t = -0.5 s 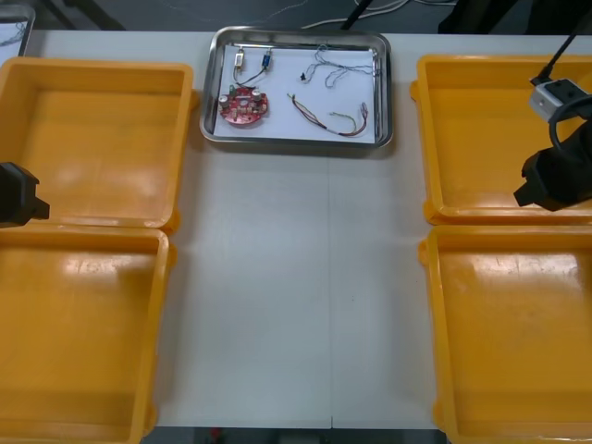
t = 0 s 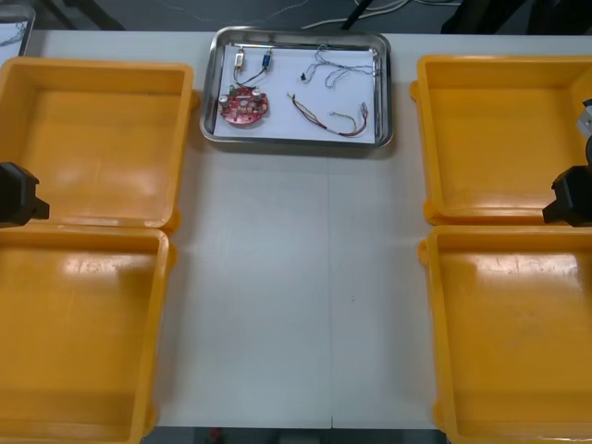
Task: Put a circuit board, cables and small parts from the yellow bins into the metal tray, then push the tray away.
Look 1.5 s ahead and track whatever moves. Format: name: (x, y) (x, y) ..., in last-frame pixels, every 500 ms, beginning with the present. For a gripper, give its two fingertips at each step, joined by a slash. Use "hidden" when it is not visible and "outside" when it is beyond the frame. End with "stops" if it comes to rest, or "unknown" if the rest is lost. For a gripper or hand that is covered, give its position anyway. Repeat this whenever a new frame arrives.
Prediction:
robot's right gripper: (547, 220)/(584, 220) (569, 242)/outside (549, 249)/(586, 253) (547, 246)/(583, 249)

